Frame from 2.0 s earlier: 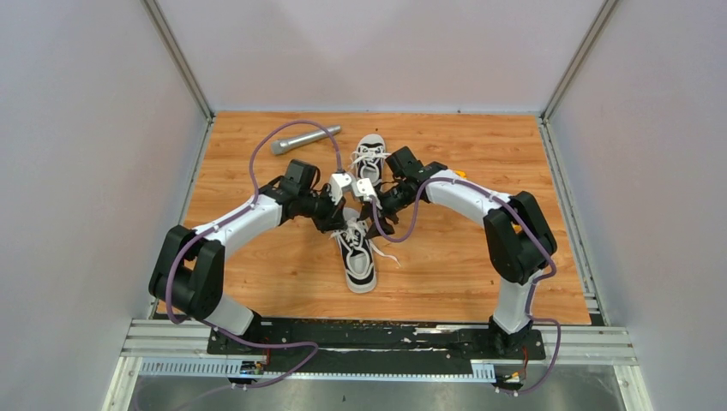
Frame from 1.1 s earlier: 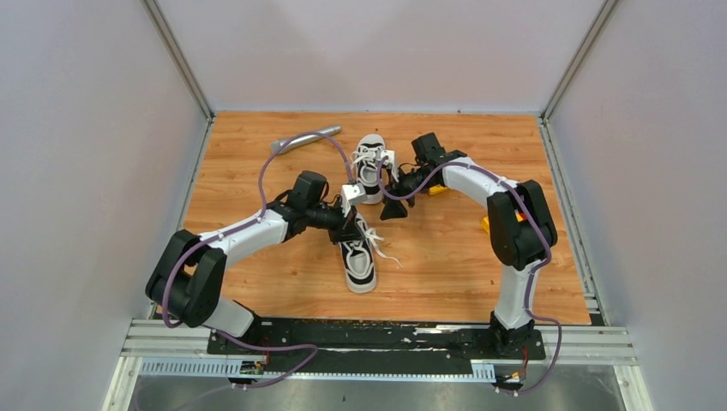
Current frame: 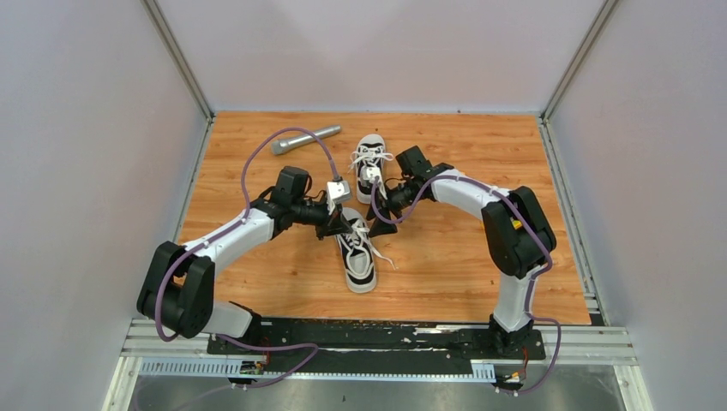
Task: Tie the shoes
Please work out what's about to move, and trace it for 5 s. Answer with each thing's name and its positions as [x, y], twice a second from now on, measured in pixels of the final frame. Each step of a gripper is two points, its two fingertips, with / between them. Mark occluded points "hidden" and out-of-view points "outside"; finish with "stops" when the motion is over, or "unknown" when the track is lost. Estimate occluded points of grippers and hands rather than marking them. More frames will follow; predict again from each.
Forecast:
robot's right gripper: [368, 236]/[365, 221] [361, 228]/[360, 227] [370, 206]/[370, 205] [375, 241]/[374, 232] [362, 244]/[362, 241] [364, 241]/[364, 240] [356, 240]/[356, 239] [351, 236]/[351, 236] [355, 226]/[355, 226] [358, 224]/[359, 223] [361, 223]/[361, 222]

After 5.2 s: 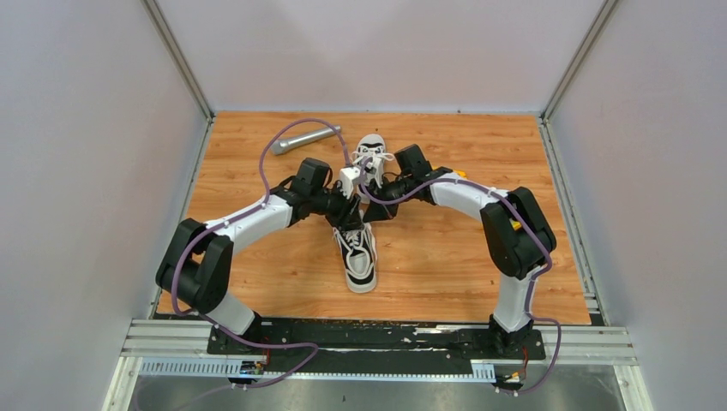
black and white sneaker: [356, 251] [356, 251] [356, 251] [354, 248] [352, 244] [352, 244] [352, 244] [352, 244] [350, 248] [347, 255] [342, 258]
robot's left gripper: [359, 221]/[364, 227] [363, 226]/[367, 232] [363, 228]/[363, 228] [355, 219]/[355, 219] [346, 218]/[346, 218] [345, 225]/[345, 225] [350, 213]/[350, 213] [354, 218]/[354, 218] [352, 225]/[352, 225] [346, 224]/[346, 224] [345, 230]/[345, 230]
robot's right gripper: [363, 221]/[363, 220] [364, 218]/[365, 218] [365, 218]/[365, 217] [366, 218]/[366, 217] [359, 223]/[359, 222] [354, 225]/[355, 225] [358, 225]/[361, 221] [367, 218]/[368, 218] [374, 208]/[384, 205] [361, 268]/[367, 264] [377, 228]/[384, 217]

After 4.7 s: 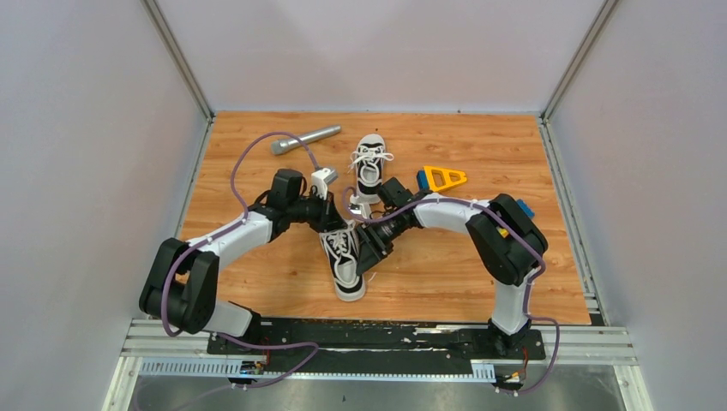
robot's left gripper: [347, 225]/[347, 225] [337, 223]/[341, 226] [316, 217]/[322, 237] [333, 229]/[333, 231] [306, 226]/[306, 226] [277, 260]/[277, 261] [284, 171]/[301, 192] [325, 240]/[326, 250] [319, 225]/[319, 232] [335, 230]/[333, 236] [313, 220]/[310, 233]
robot's right gripper: [358, 272]/[363, 268] [372, 214]/[376, 199] [373, 227]/[371, 207] [367, 219]/[366, 217] [422, 228]/[422, 227] [416, 230]/[419, 223] [381, 166]/[394, 139] [378, 237]/[379, 224] [377, 238]/[377, 225] [379, 239]/[380, 226] [384, 260]/[384, 245]

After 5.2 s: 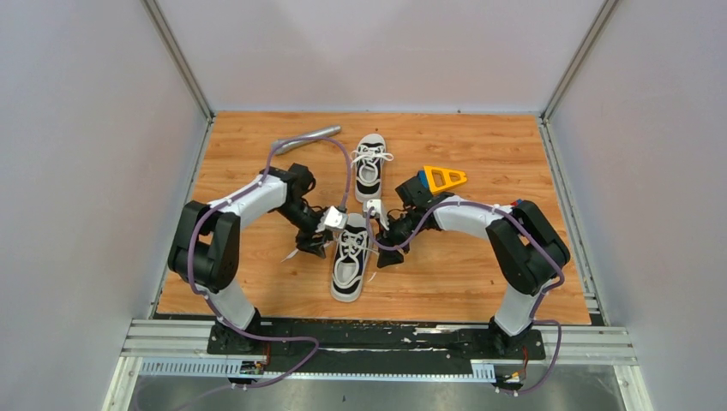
black and white sneaker: [351, 257] [351, 257] [351, 257] [353, 257] [357, 238] stops
robot's left gripper: [331, 242]/[325, 256] [331, 234]/[328, 248] [336, 234]/[332, 248] [337, 235]/[337, 235] [317, 230]/[317, 230] [315, 234]/[315, 234] [332, 222]/[332, 222] [333, 225]/[333, 225] [334, 225]/[334, 225] [335, 224]/[335, 225] [328, 220]/[331, 232]
robot's right gripper: [378, 265]/[378, 253] [380, 260]/[381, 252] [379, 257]/[380, 252] [380, 243]/[381, 243] [396, 223]/[397, 222] [406, 233]/[406, 232] [365, 208]/[365, 192] [345, 225]/[344, 207] [339, 224]/[340, 208] [336, 216]/[336, 215] [346, 211]/[346, 211]

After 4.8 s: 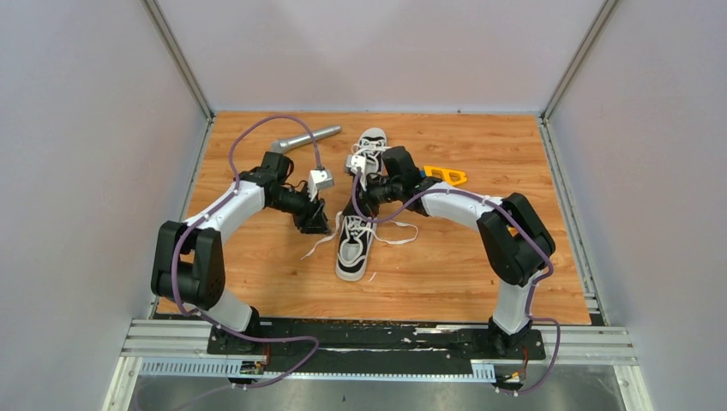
robot's left gripper: [328, 223]/[331, 232] [330, 223]/[333, 236] [335, 226]/[336, 236] [336, 229]/[336, 237] [338, 225]/[338, 232] [344, 225]/[344, 230] [343, 231]/[343, 231] [332, 215]/[332, 215] [335, 211]/[335, 211] [337, 209]/[338, 212] [337, 199]/[343, 209]
robot's right gripper: [343, 213]/[344, 212] [347, 212]/[347, 212] [347, 213]/[347, 212] [353, 212]/[353, 212] [354, 211]/[354, 211] [355, 209]/[355, 209] [356, 207]/[356, 206] [365, 221]/[366, 210] [348, 221]/[346, 206] [344, 209]/[344, 208] [338, 200]/[338, 199]

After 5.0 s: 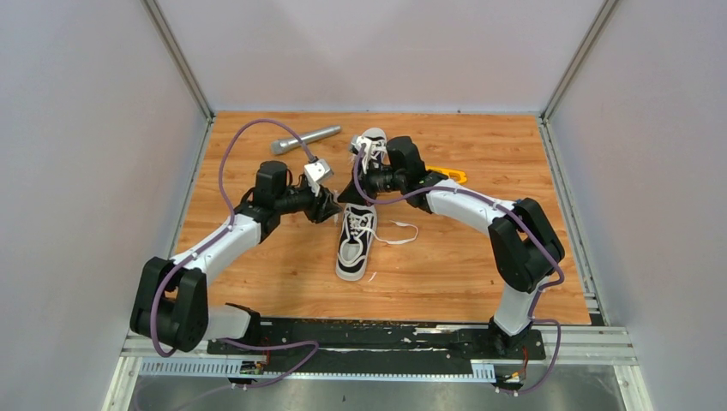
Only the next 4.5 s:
robot's left gripper: [337, 199]/[343, 209] [344, 207]/[351, 217] [351, 209]/[357, 217] [347, 208]/[355, 217] [358, 217]/[359, 218] [357, 220]/[357, 220] [355, 229]/[355, 229] [356, 229]/[356, 229] [344, 212]/[353, 225] [346, 209]/[355, 226]
robot's right gripper: [338, 200]/[338, 199] [338, 196]/[339, 196] [345, 192]/[345, 192] [345, 193]/[346, 193] [347, 193]/[348, 192] [351, 196]/[351, 196] [364, 207]/[368, 202] [354, 212]/[354, 211] [352, 205]/[352, 204] [354, 203]/[354, 203]

